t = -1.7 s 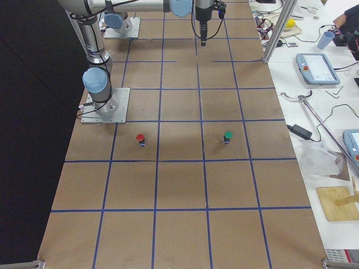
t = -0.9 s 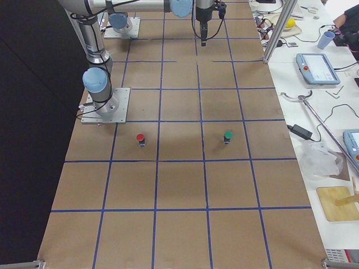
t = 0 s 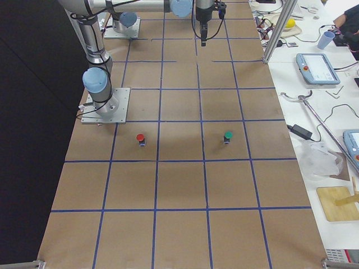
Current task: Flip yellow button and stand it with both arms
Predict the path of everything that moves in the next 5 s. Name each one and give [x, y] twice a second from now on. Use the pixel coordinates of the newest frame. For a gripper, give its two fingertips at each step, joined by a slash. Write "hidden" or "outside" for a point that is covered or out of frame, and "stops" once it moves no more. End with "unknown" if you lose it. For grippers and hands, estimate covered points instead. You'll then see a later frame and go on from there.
robot's left gripper: outside/[182, 1] outside/[186, 4] [191, 4]/[185, 7] [189, 5]/[185, 7] [190, 3]/[187, 4] [189, 8]/[187, 8] [187, 7]/[186, 3] outside outside outside outside
robot's right gripper: [203, 35]/[203, 46] [203, 35]/[203, 46] [203, 36]/[203, 46] [202, 36]/[203, 46] [202, 36]/[203, 47] [205, 37]/[205, 49] [208, 37]/[203, 52] [201, 22]/[192, 38] [195, 1]/[183, 15] outside/[188, 6] outside/[185, 4]

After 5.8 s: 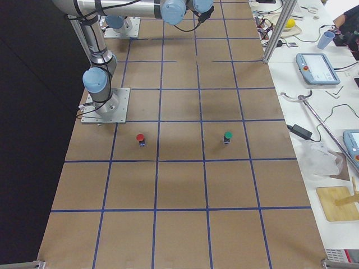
yellow push button: hidden hidden hidden hidden hidden [187, 30] [187, 51] [185, 74] [183, 96] [183, 111] [184, 123]
robot's left gripper: outside outside outside [186, 0]/outside [183, 2]/outside [182, 7]/outside [183, 13]/[182, 9] [190, 7]/[190, 10] outside/[188, 2] outside outside
robot's right gripper: outside/[182, 8] outside/[183, 6] outside/[185, 3] outside/[186, 2] [193, 3]/[190, 10] [191, 24]/[192, 32] [191, 49]/[194, 54] [187, 72]/[192, 76] [182, 96]/[189, 99] [185, 106]/[193, 106] [185, 119]/[193, 117]

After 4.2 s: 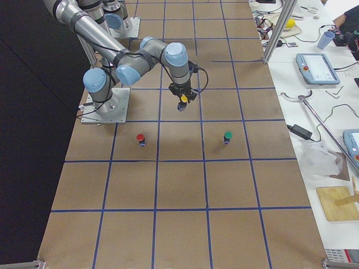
yellow push button: [182, 103] [183, 115] [184, 128] [185, 136] stops
robot's right gripper: [182, 100]/[190, 102] [187, 109]/[194, 108] [184, 125]/[191, 123] [182, 133]/[189, 131] [182, 134]/[189, 131] [180, 135]/[189, 132] [180, 135]/[195, 131] [198, 125]/[214, 120] [205, 89]/[222, 87] [200, 53]/[216, 56] [197, 36]/[209, 42]

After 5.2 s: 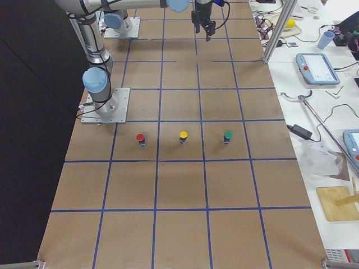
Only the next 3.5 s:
robot's right gripper: [198, 33]/[208, 41] [202, 28]/[206, 38] [203, 26]/[204, 37] [203, 27]/[204, 38] [202, 28]/[204, 39] [203, 29]/[204, 40] [207, 33]/[208, 44] [212, 36]/[214, 47]

